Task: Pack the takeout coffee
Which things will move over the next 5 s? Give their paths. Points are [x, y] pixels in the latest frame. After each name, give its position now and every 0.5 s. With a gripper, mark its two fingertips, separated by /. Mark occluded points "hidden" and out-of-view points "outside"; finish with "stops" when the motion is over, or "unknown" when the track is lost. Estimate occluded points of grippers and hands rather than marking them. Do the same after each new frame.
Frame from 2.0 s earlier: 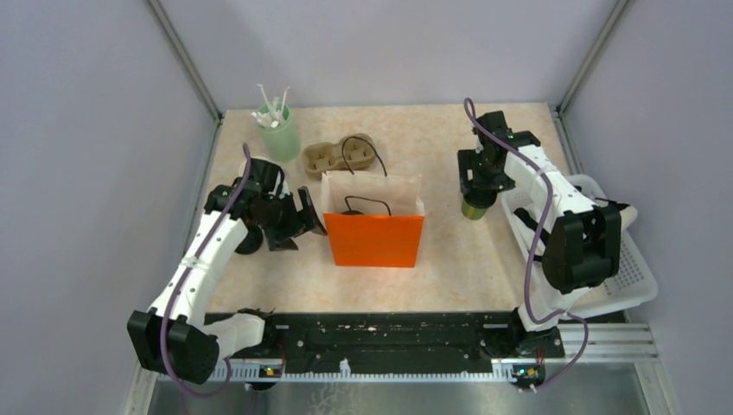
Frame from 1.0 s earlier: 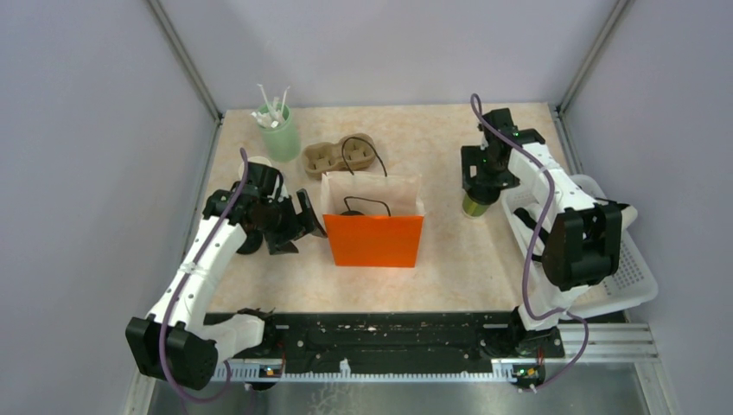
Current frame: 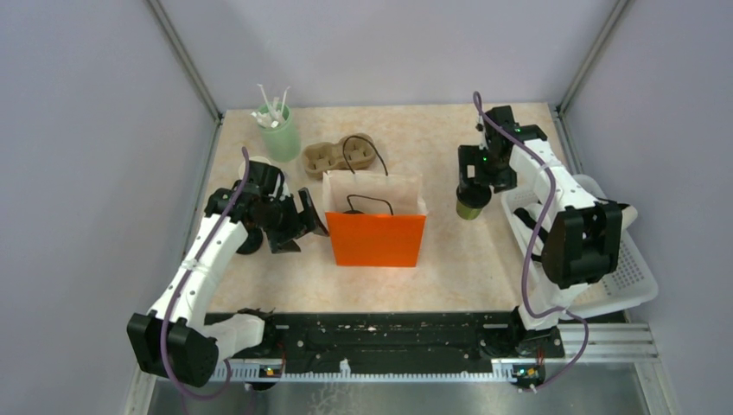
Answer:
robot's left gripper: [301, 248]/[327, 234] [301, 248]/[327, 233] [302, 247]/[328, 233] [303, 246]/[329, 232] [304, 246]/[329, 231] [304, 245]/[330, 231] [304, 245]/[330, 231] [304, 245]/[330, 231] [304, 245]/[330, 231] [304, 245]/[329, 230] [303, 229]/[328, 215]

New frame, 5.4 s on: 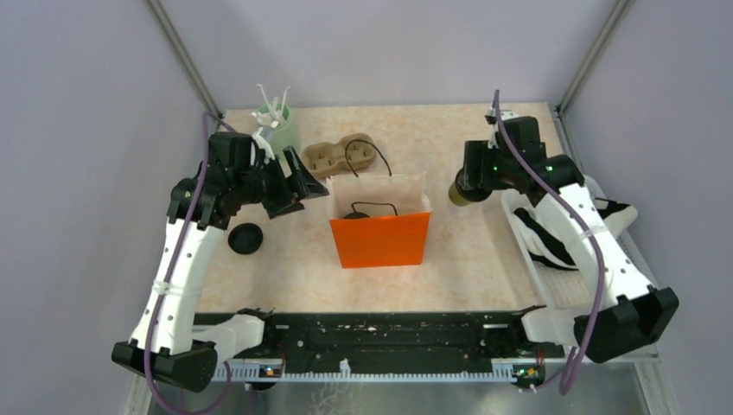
orange paper bag: [379, 220] [379, 220] [379, 220] [380, 214] [380, 195] [377, 190] [372, 204] [371, 214] [367, 222] stops
green cup with black lid: [470, 187] [443, 167] [421, 153] [425, 154] [422, 160] [409, 173] [387, 206] [379, 223] hidden hidden hidden
black-lidded coffee cup: [357, 229] [357, 229] [357, 229] [359, 220] [364, 190] [363, 190] [356, 196] [353, 212] stops
robot's left gripper: [304, 205]/[326, 191] [323, 203]/[342, 196] [327, 193]/[336, 192] [337, 180]/[337, 180] [353, 143]/[353, 143] [344, 156]/[344, 156] [335, 169]/[335, 169] [327, 189]/[327, 189] [326, 200]/[326, 200] stops
robot's right gripper: [462, 180]/[491, 179] [454, 151]/[480, 138] [428, 157]/[448, 136] [432, 158]/[452, 137] [433, 162]/[453, 142] [418, 173]/[437, 152] [392, 211]/[408, 182] [380, 234]/[393, 200] [382, 232]/[390, 197] [389, 239]/[390, 204] [393, 247]/[391, 214]

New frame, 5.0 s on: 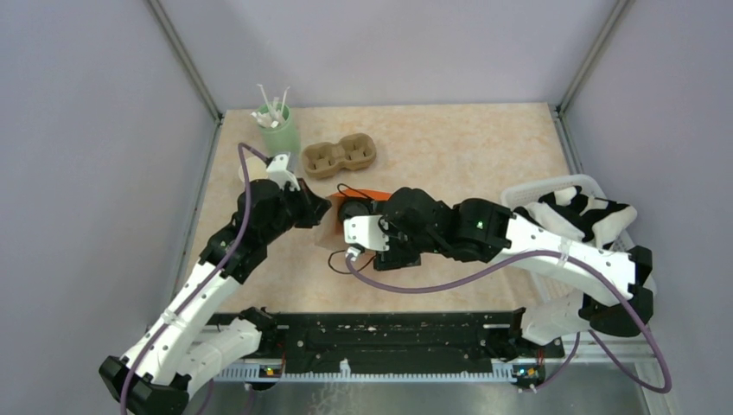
black-lidded coffee cup: [355, 213] hidden hidden [347, 220] [347, 221] [350, 221] [352, 219] [352, 218] [353, 213] [349, 217] [344, 223]
robot's left gripper: [330, 203]/[330, 203] [334, 205]/[334, 205] [333, 208]/[333, 208] [329, 216]/[329, 216] [329, 217]/[329, 217] [332, 218]/[332, 218] [334, 222]/[334, 222] [332, 221]/[332, 221] [331, 220]/[331, 220] [328, 218]/[328, 218] [323, 226]/[323, 226]
robot's right gripper: [393, 248]/[392, 214] [384, 240]/[384, 208] [377, 238]/[375, 206] [387, 242]/[385, 212] [384, 235]/[383, 205] [394, 228]/[390, 199] [389, 226]/[382, 198] [393, 222]/[387, 195] [390, 214]/[385, 188] [385, 213]/[380, 187] [386, 226]/[380, 199]

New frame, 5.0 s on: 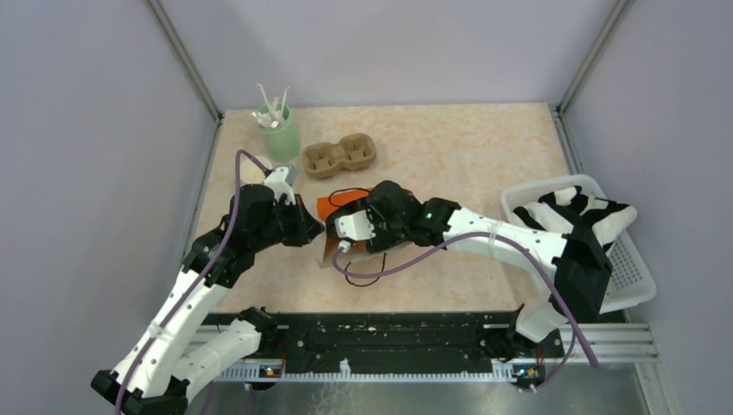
orange paper bag: [365, 225] [363, 224] [371, 225] [366, 231] [358, 229] [354, 232] stops
black-lidded coffee cup: [344, 224] [341, 218] [346, 227] [345, 238] [339, 238] stops
robot's left gripper: [323, 227]/[323, 227] [322, 224]/[322, 224] [326, 222]/[326, 222] [318, 215]/[318, 215] [314, 209]/[314, 209] [314, 208]/[314, 208] [318, 209]/[318, 209] [317, 208]/[317, 208] [314, 206]/[319, 205] [292, 194]/[321, 185] [282, 197]/[314, 184]
robot's right gripper: [386, 226]/[380, 199] [382, 225]/[376, 198] [383, 235]/[377, 207] [382, 251]/[377, 224] [372, 252]/[371, 225] [371, 252]/[373, 225] [369, 261]/[373, 226] [367, 245]/[376, 208] [361, 211]/[379, 172] [396, 183]/[431, 153] [420, 186]/[457, 166]

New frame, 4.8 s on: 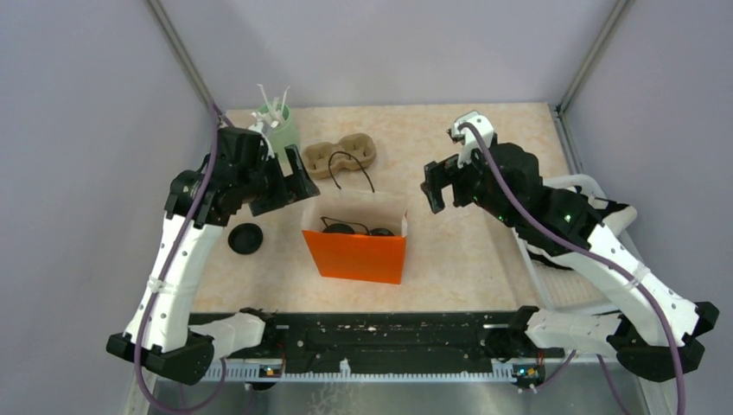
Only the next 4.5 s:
white wrapped straw: [269, 109] [269, 109] [269, 109] [269, 109] [269, 109] [269, 108] [264, 86] [268, 71] [303, 135] [338, 181]
robot's left gripper: [284, 203]/[316, 191] [258, 131]/[289, 113] [257, 102]/[279, 94] [246, 90]/[263, 82] [256, 86]/[266, 81] [260, 84]/[260, 84] [255, 55]/[255, 55] [218, 2]/[218, 2] [270, 83]/[270, 83] [333, 149]/[333, 149]
robot's right gripper: [423, 183]/[460, 164] [422, 187]/[459, 168] [439, 191]/[479, 175] [433, 198]/[471, 180] [427, 199]/[463, 180] [425, 195]/[462, 175] [428, 190]/[466, 171] [429, 195]/[465, 174] [422, 201]/[456, 179] [417, 204]/[450, 181]

